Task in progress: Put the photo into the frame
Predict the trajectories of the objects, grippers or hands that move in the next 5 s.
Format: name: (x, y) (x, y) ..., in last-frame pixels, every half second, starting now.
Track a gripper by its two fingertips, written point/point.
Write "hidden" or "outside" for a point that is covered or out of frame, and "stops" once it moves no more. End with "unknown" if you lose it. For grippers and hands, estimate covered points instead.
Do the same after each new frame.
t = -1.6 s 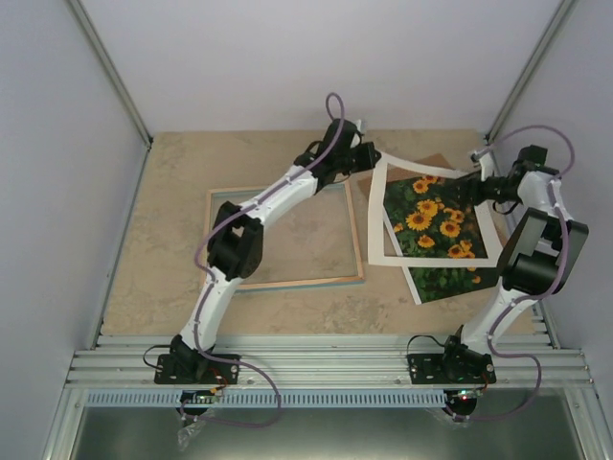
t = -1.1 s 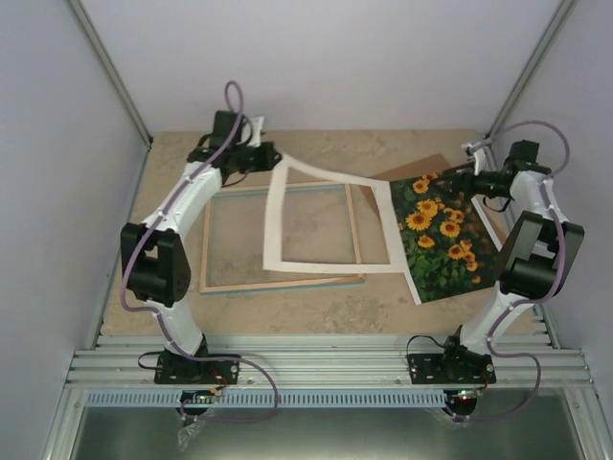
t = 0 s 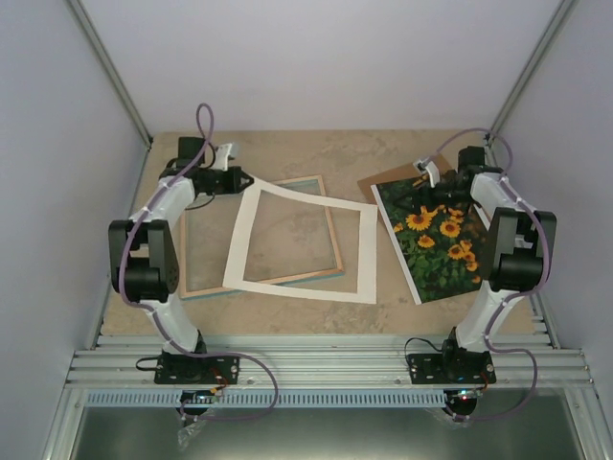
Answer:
white mat border: (306, 245) (272, 242) (249, 239) (256, 236) (261, 234) (262, 234) (263, 235) (270, 235) (288, 234) (294, 234) (294, 234)
wooden picture frame: (261, 236) (261, 236) (261, 236) (261, 236) (262, 236) (262, 236) (263, 236) (270, 236) (288, 234) (294, 234) (294, 234)
robot's left gripper: (251, 180)/(251, 180) (204, 147)/(204, 147) (190, 186)/(190, 186) (193, 192)/(193, 192) (202, 188)/(204, 187) (167, 195)/(191, 190) (171, 210)/(191, 206) (191, 217)/(199, 215) (212, 212)/(227, 209) (244, 177)/(267, 185) (349, 222)/(352, 251)
robot's right gripper: (394, 203)/(406, 194) (393, 201)/(405, 192) (366, 205)/(376, 193) (362, 207)/(372, 194) (356, 206)/(365, 193) (343, 206)/(351, 191) (316, 215)/(324, 199) (319, 223)/(327, 207) (350, 224)/(359, 210) (409, 204)/(424, 191) (450, 234)/(469, 229)

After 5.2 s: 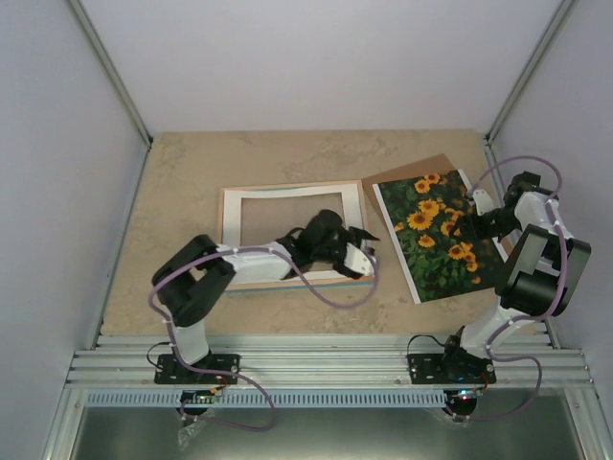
sunflower photo: (442, 233) (442, 233) (442, 233) (447, 226) (453, 218) (445, 217) (438, 222) (423, 196) (360, 169) (276, 174) (232, 183)
robot's left gripper: (379, 240)/(374, 267) (404, 269)/(391, 286) (422, 275)/(414, 283) (441, 261)/(441, 261) (419, 193)/(419, 193) (408, 202)/(408, 202) (401, 205)/(401, 205) (386, 172)/(392, 191) (222, 82)/(271, 102) (72, 143)/(119, 123) (38, 159)/(82, 132)
robot's right gripper: (451, 235)/(470, 231) (453, 246)/(467, 245) (451, 247)/(465, 245) (462, 215)/(483, 207) (476, 189)/(509, 153) (450, 222)/(470, 178) (448, 227)/(461, 199) (457, 202)/(457, 202) (409, 155)/(409, 154) (291, 175)/(291, 175) (248, 176)/(248, 175)

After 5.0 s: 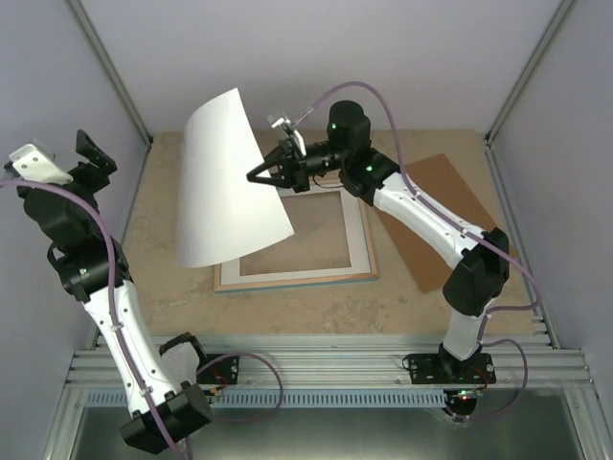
sunflower photo: (228, 184) (265, 225) (277, 228) (289, 230) (293, 231) (292, 232) stops
robot's left gripper: (40, 159)/(83, 131) (102, 157)/(144, 145) (149, 179)/(187, 177) (159, 180)/(196, 181) (163, 182)/(200, 183) (164, 183)/(201, 185) (162, 186)/(199, 188) (173, 188)/(207, 189) (195, 184)/(226, 187) (198, 189)/(228, 193) (198, 192)/(228, 196)
robot's right gripper: (249, 175)/(249, 175) (311, 202)/(311, 203) (336, 207)/(337, 207) (349, 214)/(349, 214) (346, 220)/(346, 221) (341, 218)/(347, 221) (352, 204)/(368, 203) (338, 186)/(354, 179) (338, 193)/(355, 187) (337, 195)/(354, 187) (341, 203)/(358, 195)

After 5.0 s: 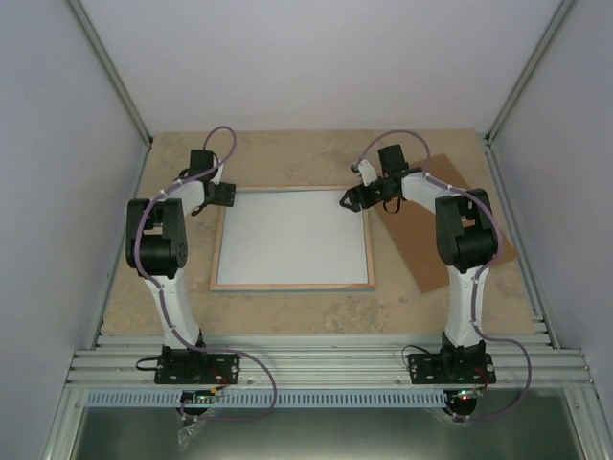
wooden picture frame: (293, 237) (293, 238) (293, 238) (293, 238) (293, 238) (293, 238) (293, 238) (273, 233) (242, 227) (237, 226) (236, 226)
sunflower photo: (293, 237) (293, 238) (293, 238) (293, 238) (293, 238) (293, 238) (293, 238) (273, 233) (242, 227) (237, 226) (236, 226)
brown backing board: (435, 219) (435, 219) (435, 219) (435, 219) (435, 219) (435, 219) (435, 219) (428, 222) (404, 231) (381, 238) (381, 238)
robot's left gripper: (198, 192)/(228, 196) (198, 193)/(228, 198) (201, 194)/(231, 199) (200, 194)/(230, 199) (206, 182)/(237, 189) (298, 176)/(322, 200) (376, 224)/(388, 254) (354, 218)/(366, 247) (302, 207)/(324, 229) (325, 215)/(352, 218) (321, 239)/(348, 232)
robot's right gripper: (341, 203)/(358, 195) (338, 182)/(352, 176) (339, 200)/(351, 196) (340, 203)/(353, 200) (346, 192)/(361, 184) (451, 192)/(476, 190) (478, 198)/(503, 201) (462, 202)/(484, 203) (426, 222)/(443, 222) (419, 231)/(436, 235) (419, 233)/(436, 236)

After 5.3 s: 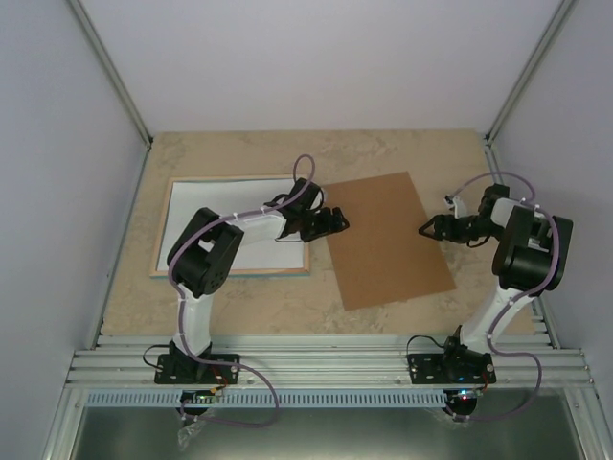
brown backing board: (380, 238) (383, 223) (360, 215) (352, 208) (351, 175) (336, 141) (307, 155) (302, 168) (313, 169) (333, 165) (377, 152)
robot's left gripper: (326, 234)/(349, 226) (331, 211)/(347, 204) (336, 206)/(347, 199) (324, 201)/(328, 199) (328, 189)/(328, 189) (318, 118)/(318, 119) (295, 184)/(295, 184) (296, 187)/(296, 187) (302, 194)/(302, 194) (286, 176)/(289, 203) (184, 169)/(219, 185)
robot's right gripper: (419, 233)/(435, 236) (421, 231)/(433, 234) (387, 234)/(394, 236) (387, 231)/(396, 234) (417, 208)/(429, 211) (473, 154)/(486, 165) (425, 160)/(426, 176) (394, 174)/(395, 195) (384, 163)/(384, 173) (404, 154)/(404, 155) (443, 148)/(443, 148)

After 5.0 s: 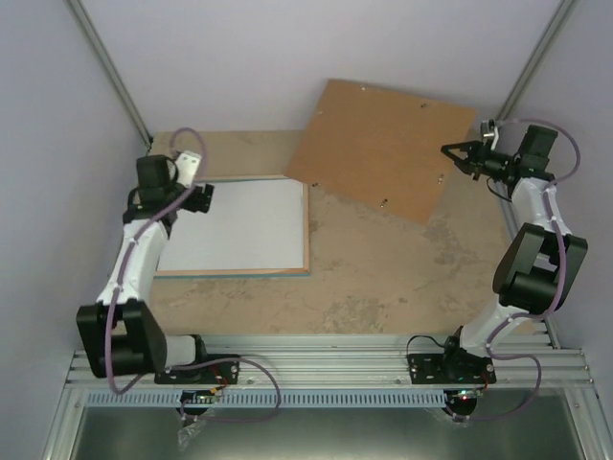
wooden picture frame: (235, 225) (235, 225) (235, 225) (290, 228) (306, 230) stops
sunflower photo: (235, 225) (235, 225) (235, 225) (290, 228) (306, 229) (308, 229) hidden (308, 229) stops
brown backing board: (380, 150) (375, 162) (374, 165) (368, 175) (337, 199) (317, 211) (311, 219) stops
robot's left gripper: (177, 176)/(212, 188) (139, 224)/(166, 214) (161, 223)/(181, 213) (216, 227)/(231, 223) (212, 216)/(228, 212) (204, 216)/(223, 214) (205, 221)/(224, 218) (206, 223)/(224, 219) (206, 224)/(224, 220) stops
robot's right gripper: (443, 149)/(443, 149) (438, 159)/(438, 159) (437, 162)/(437, 162) (434, 169)/(434, 170) (396, 187)/(396, 187) (377, 187)/(377, 187) (367, 197)/(367, 197) (366, 198)/(366, 198) (369, 203)/(370, 203) (368, 200)/(368, 201) (365, 199)/(365, 202)

